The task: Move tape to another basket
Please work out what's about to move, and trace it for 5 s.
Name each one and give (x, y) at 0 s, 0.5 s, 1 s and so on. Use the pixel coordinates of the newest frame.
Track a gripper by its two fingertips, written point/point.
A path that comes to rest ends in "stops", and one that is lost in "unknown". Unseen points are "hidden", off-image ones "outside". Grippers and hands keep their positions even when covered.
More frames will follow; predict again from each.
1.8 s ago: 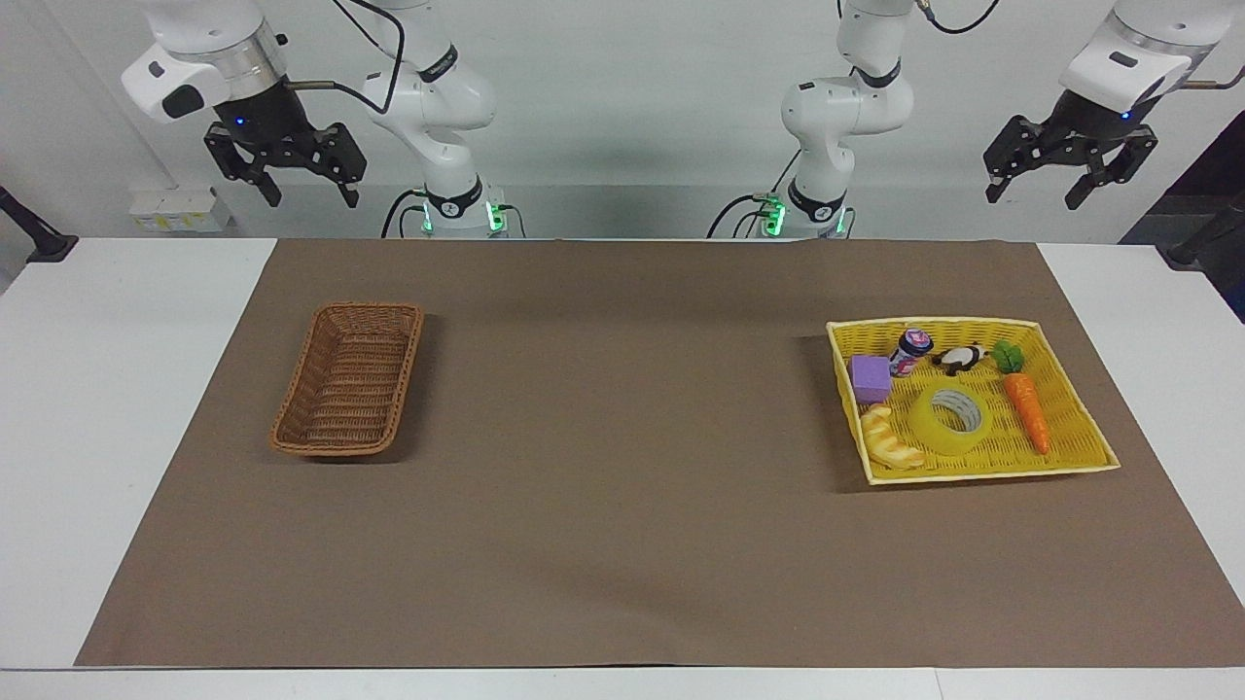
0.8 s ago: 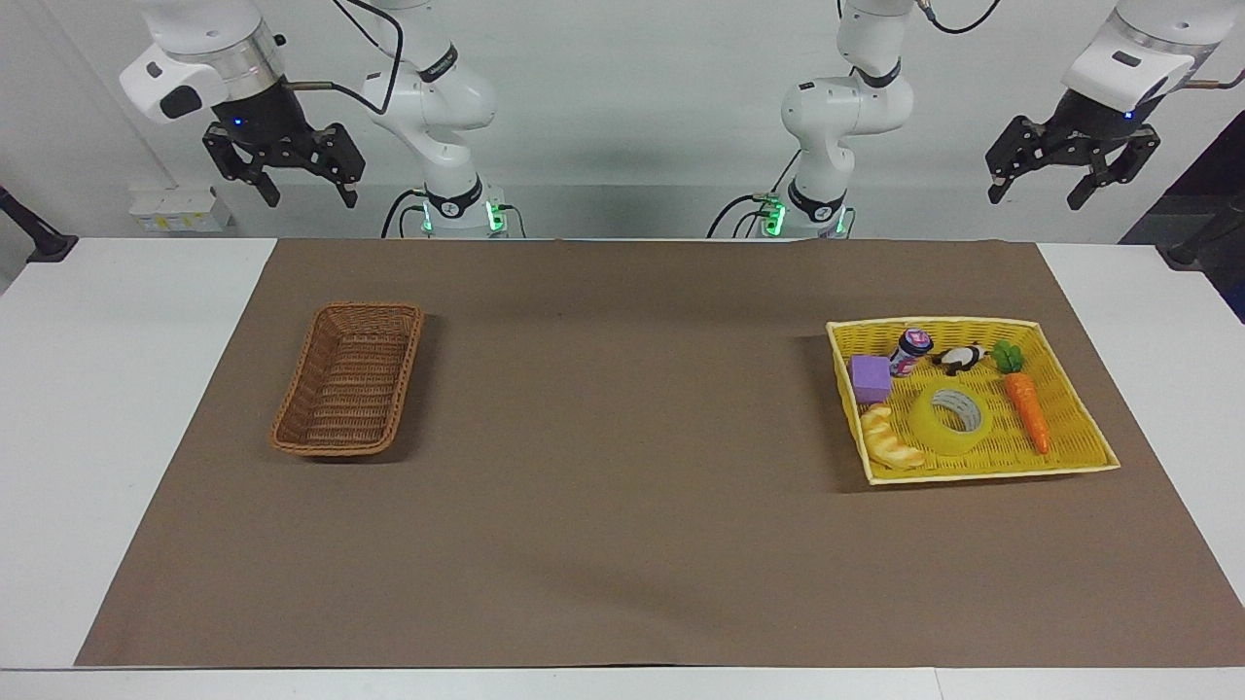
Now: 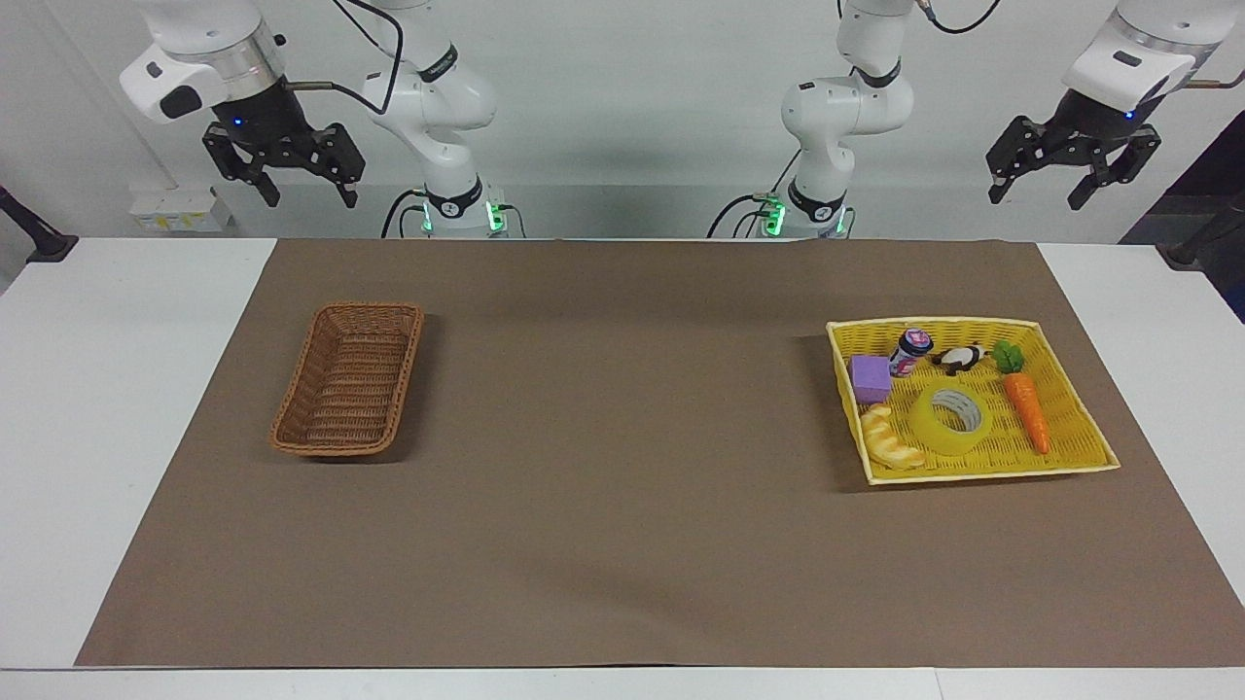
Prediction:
yellow tape roll: (949, 418) (949, 418) (949, 418) (949, 418) (949, 418) (949, 418) (949, 418) (949, 418) (950, 406) (918, 387) (832, 370)
robot's left gripper: (998, 198)/(1072, 203) (999, 198)/(1073, 203) (999, 198)/(1073, 203) (1012, 245)/(1085, 248) (999, 335)/(1065, 339) (970, 399)/(1028, 403) (960, 416)/(1012, 418) (961, 417)/(989, 418) (981, 419)/(994, 419) (941, 385)/(955, 387) (858, 380)/(871, 383)
robot's right gripper: (277, 201)/(350, 202) (277, 201)/(350, 202) (277, 201)/(350, 202) (277, 201)/(350, 202) (277, 201)/(350, 202) (276, 201)/(349, 202) (276, 201)/(348, 202) (276, 201)/(348, 202) (276, 201)/(348, 202) (273, 201)/(346, 202) (297, 222)/(364, 219)

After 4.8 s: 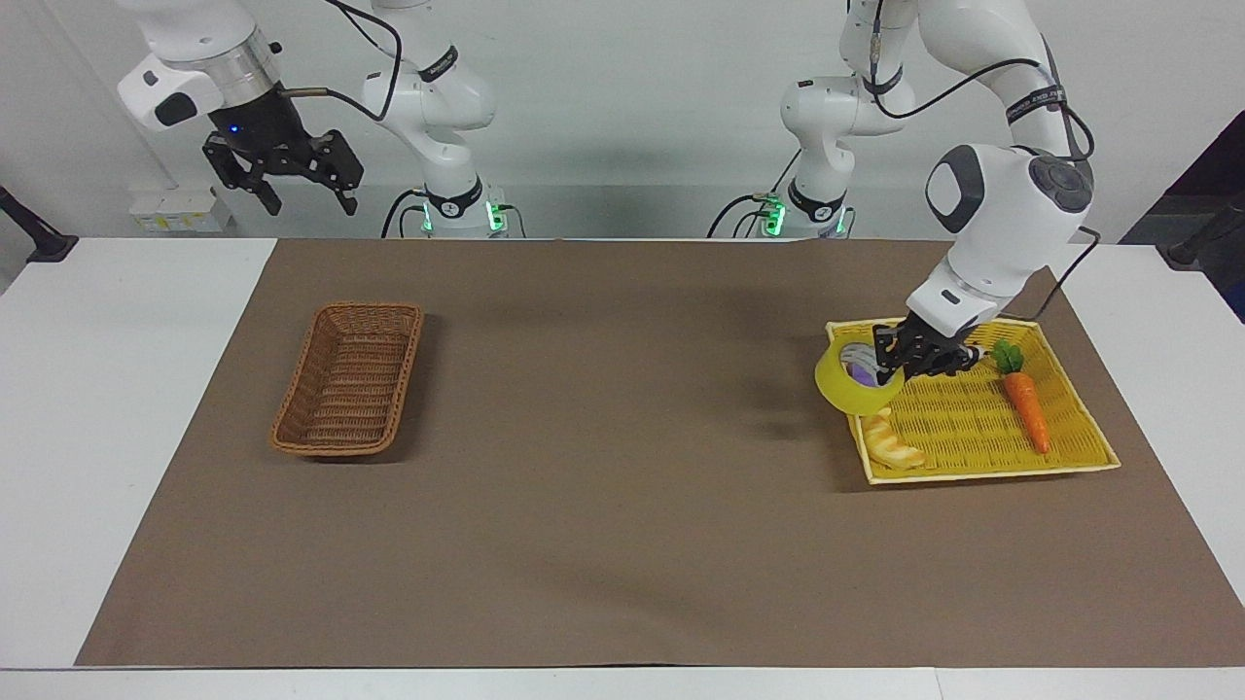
yellow tape roll: (858, 375) (782, 360) (733, 353) (712, 349) (694, 342) (693, 342) (689, 342) (690, 342) (691, 344) stops
robot's left gripper: (881, 382)/(894, 385) (804, 372)/(816, 376) (736, 363)/(747, 367) (731, 360)/(742, 365) (713, 354)/(724, 358) (710, 355)/(721, 359) (707, 353)/(718, 357) (709, 355)/(720, 359) (709, 355)/(720, 359) (700, 347)/(740, 363) (764, 345)/(820, 362)
robot's right gripper: (279, 210)/(350, 210) (348, 262)/(409, 254) (474, 315)/(522, 300) (574, 348)/(614, 336) (635, 362)/(674, 354) (655, 358)/(692, 349) (665, 354)/(701, 344) (677, 354)/(696, 349) (679, 354)/(695, 350) (682, 354)/(688, 353) (680, 357)/(680, 357)

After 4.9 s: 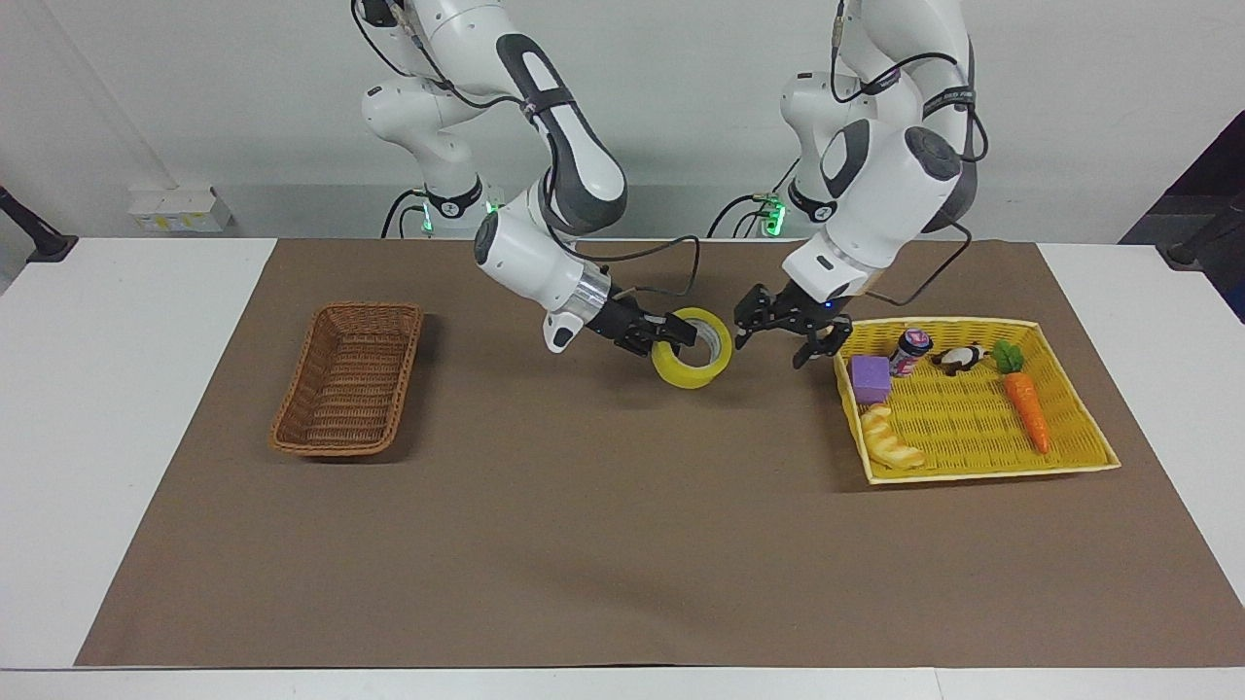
yellow tape roll: (691, 348) (664, 363) (589, 380) (481, 378) (378, 384) (308, 374) (286, 362) (310, 358) (340, 363) (359, 371) (365, 370)
robot's left gripper: (739, 347)/(793, 365) (889, 312)/(960, 320) (957, 238)/(1030, 243) (959, 207)/(1033, 212) stops
robot's right gripper: (682, 355)/(683, 355) (656, 372)/(656, 372) (579, 390)/(579, 390) (466, 386)/(466, 386) (364, 392)/(364, 392) (289, 383)/(289, 383) (268, 365)/(268, 365) (292, 359)/(292, 359) (337, 366)/(347, 367) (309, 355)/(361, 359) (274, 341)/(333, 346)

